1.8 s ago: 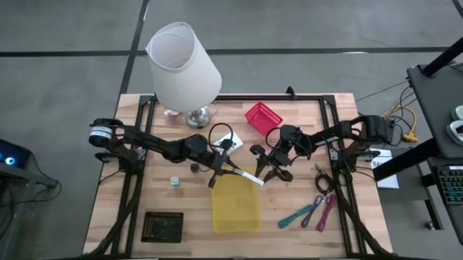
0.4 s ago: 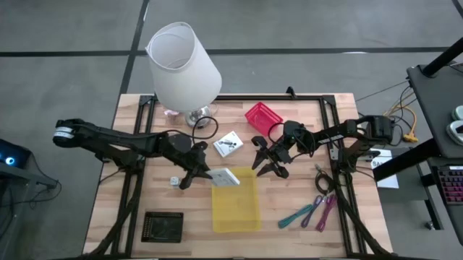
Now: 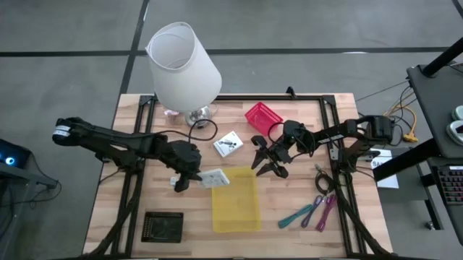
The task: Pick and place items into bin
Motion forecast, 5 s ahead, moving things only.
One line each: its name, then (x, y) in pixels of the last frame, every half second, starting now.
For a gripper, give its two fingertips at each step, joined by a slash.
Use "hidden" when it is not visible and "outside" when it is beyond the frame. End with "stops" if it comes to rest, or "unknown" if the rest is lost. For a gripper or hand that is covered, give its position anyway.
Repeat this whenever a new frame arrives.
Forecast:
white box with text label: (213, 178) (200, 183) (187, 190) (176, 204) (167, 215) (160, 222) (159, 223) (161, 220) (163, 216) (163, 212) (163, 212)
robot's left gripper: (202, 177)/(202, 179) (189, 182)/(189, 183) (177, 190)/(177, 191) (166, 204)/(167, 205) (157, 218)/(157, 219) (150, 225)/(150, 227) (150, 225)/(150, 226) (151, 222)/(151, 223) (153, 213)/(153, 214) (155, 211)/(155, 215) (156, 211)/(156, 218)

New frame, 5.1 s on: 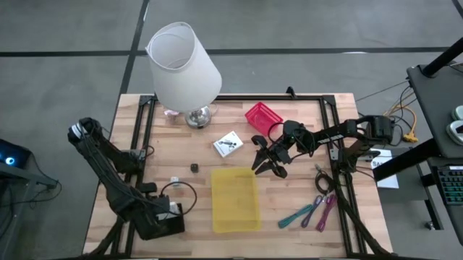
robot's left gripper: (157, 212)/(157, 220) (158, 212)/(158, 220) (175, 196)/(174, 204) (196, 170)/(194, 176) (201, 154)/(199, 160) (196, 143)/(195, 149) (196, 133)/(195, 140) (211, 128)/(210, 135) (215, 126)/(214, 133) (221, 124)/(221, 131) (221, 127)/(222, 134)
robot's right gripper: (254, 173)/(252, 171) (254, 174)/(252, 171) (254, 174)/(252, 171) (253, 173)/(251, 170) (240, 151)/(239, 148) (240, 148)/(239, 145) (241, 150)/(240, 147) (245, 144)/(245, 141) (258, 149)/(258, 146) (264, 149)/(264, 146) (264, 148)/(263, 145)

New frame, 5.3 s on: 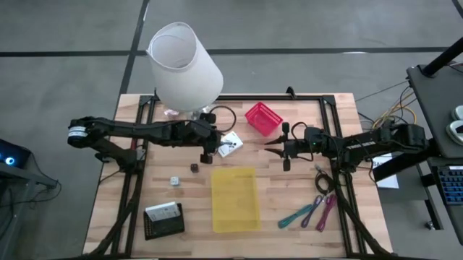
robot's left gripper: (224, 135)/(224, 142) (229, 140)/(229, 148) (234, 142)/(235, 149) (233, 143)/(235, 149) (232, 143)/(234, 149) (232, 141)/(235, 147) (231, 142)/(235, 146) (232, 143)/(235, 148) (232, 148)/(236, 153) (234, 149)/(237, 153) (235, 152)/(235, 153)

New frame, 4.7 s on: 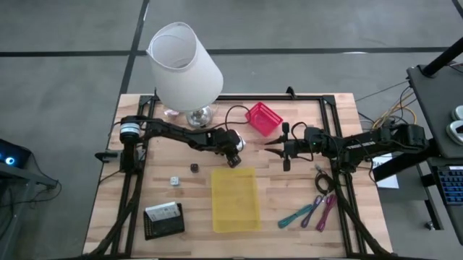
white box with product picture: (231, 143) (233, 143) (235, 142) (237, 142) (239, 142) (240, 142) (240, 145) (238, 146) (237, 144) (233, 144) (228, 150)
robot's left gripper: (234, 149)/(236, 154) (235, 152)/(235, 152) (236, 151)/(236, 151) (238, 150)/(238, 150) (239, 148)/(239, 148) (235, 150)/(235, 150) (232, 152)/(232, 152) (232, 152)/(232, 152) (231, 151)/(231, 151) (228, 153)/(228, 153) (225, 158)/(225, 158)

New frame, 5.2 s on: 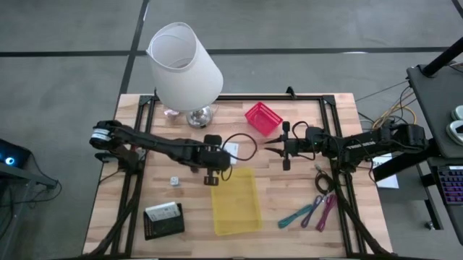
white box with product picture: (227, 152) (221, 160) (218, 167) (215, 175) (211, 181) (205, 181) (201, 185) (197, 188) (189, 192) (184, 196) (179, 201)
robot's left gripper: (223, 161)/(223, 161) (217, 168)/(217, 168) (216, 176)/(216, 176) (211, 185)/(211, 185) (209, 190)/(209, 190) (203, 191)/(203, 191) (199, 196)/(199, 196) (195, 200)/(195, 200) (188, 205)/(188, 205) (183, 214)/(183, 214) (177, 212)/(177, 212)

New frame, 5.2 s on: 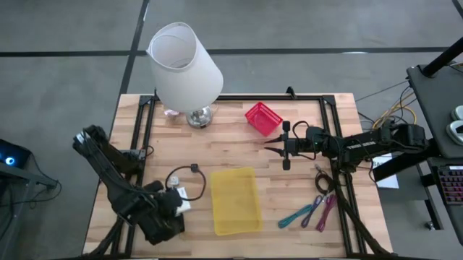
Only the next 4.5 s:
white box with product picture: (176, 202) (172, 209) (171, 218) (165, 231) (150, 238) (149, 235) (149, 229) stops
robot's left gripper: (175, 212)/(175, 212) (170, 216)/(170, 216) (175, 228)/(175, 228) (173, 238)/(173, 238) (164, 237)/(164, 237) (163, 235)/(163, 235) (163, 234)/(163, 234) (159, 235)/(159, 235) (155, 237)/(155, 237) (161, 232)/(161, 232)

